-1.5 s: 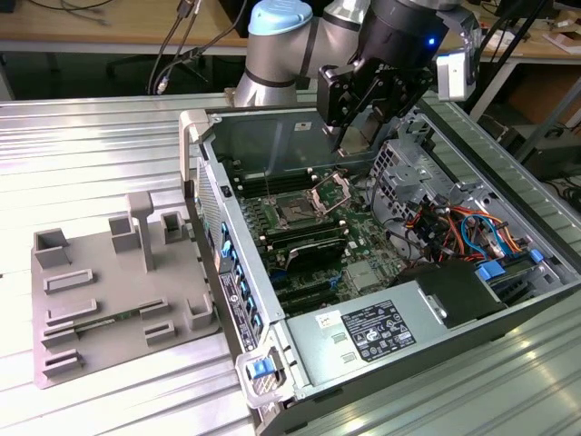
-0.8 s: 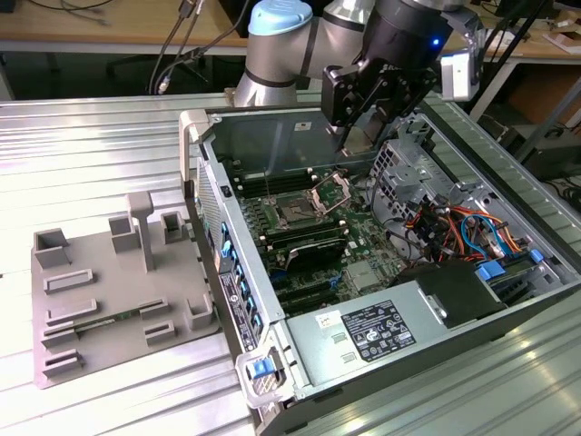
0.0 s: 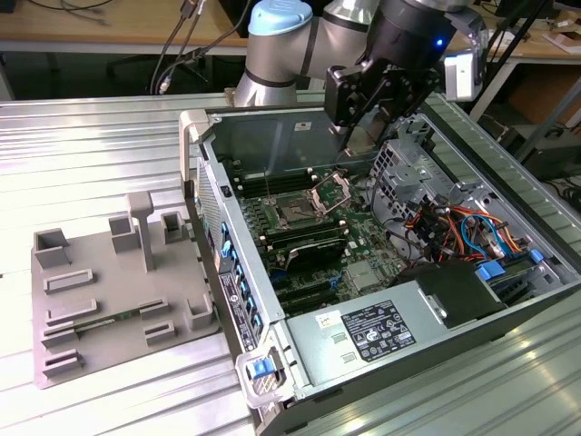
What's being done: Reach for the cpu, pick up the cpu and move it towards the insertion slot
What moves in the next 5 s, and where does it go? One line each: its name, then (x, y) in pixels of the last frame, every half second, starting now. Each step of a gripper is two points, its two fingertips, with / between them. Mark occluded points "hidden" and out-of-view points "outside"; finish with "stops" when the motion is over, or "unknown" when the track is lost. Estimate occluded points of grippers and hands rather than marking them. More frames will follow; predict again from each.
square CPU chip: (360, 140) (362, 140) (364, 140) (366, 140) (368, 140) (371, 140) (373, 141) (377, 142) (380, 142) (382, 142) (385, 142)
gripper: (368, 140)/(339, 145) (370, 140)/(341, 145) (371, 140)/(342, 145) (373, 140)/(345, 145) (375, 140)/(347, 145) (378, 140)/(350, 144) (380, 141)/(352, 144) (385, 142)/(357, 144) (387, 142)/(359, 144) (390, 142)/(362, 145) (392, 142)/(365, 145)

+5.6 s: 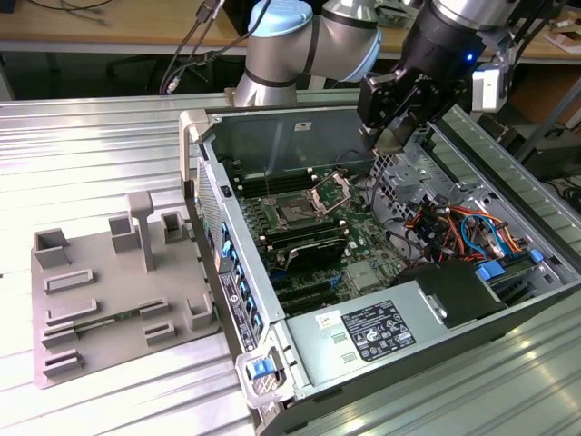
square CPU chip: (388, 142) (389, 142) (391, 141) (393, 141) (395, 141) (397, 141) (398, 141) (400, 141) stops
gripper: (395, 142)/(368, 145) (397, 142)/(370, 145) (398, 142)/(371, 145) (400, 142)/(373, 145) (401, 142)/(374, 145) (403, 142)/(376, 145) (405, 143)/(378, 145) (406, 143)/(380, 145) (408, 143)/(382, 145) stops

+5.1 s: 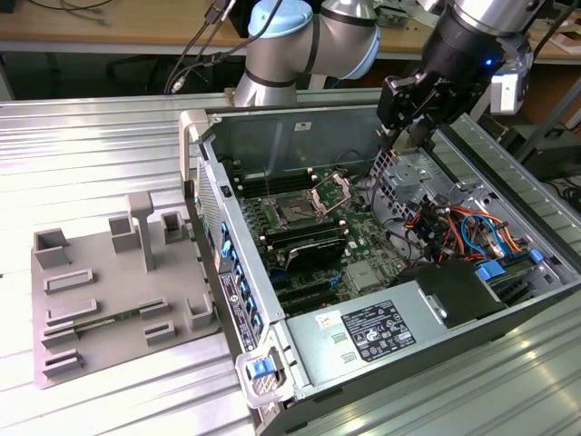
square CPU chip: (405, 142) (407, 142) (408, 142) (409, 142) (410, 142) (411, 142) (413, 142) (414, 142) stops
gripper: (411, 143)/(386, 145) (413, 143)/(387, 145) (414, 143)/(389, 145) (416, 143)/(390, 145) (417, 143)/(392, 146) (418, 143)/(393, 146) (419, 143)/(394, 146) (420, 143)/(395, 146) stops

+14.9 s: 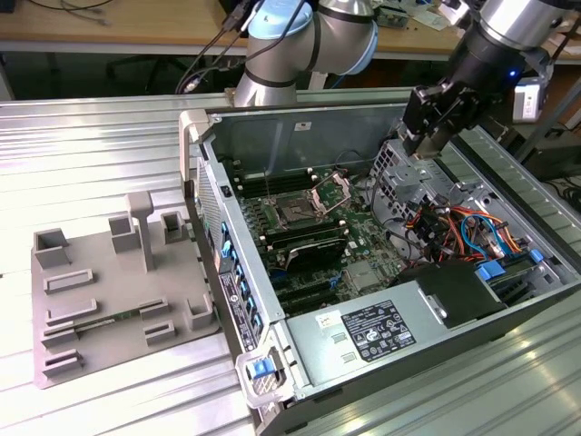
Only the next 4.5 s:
square CPU chip: (427, 146) (423, 148) (419, 149) (419, 150) (418, 151) (417, 153) stops
gripper: (433, 147)/(409, 149) (428, 148)/(404, 151) (426, 149)/(402, 152) (425, 151)/(401, 153) (424, 151)/(400, 154) (424, 153)/(399, 155) stops

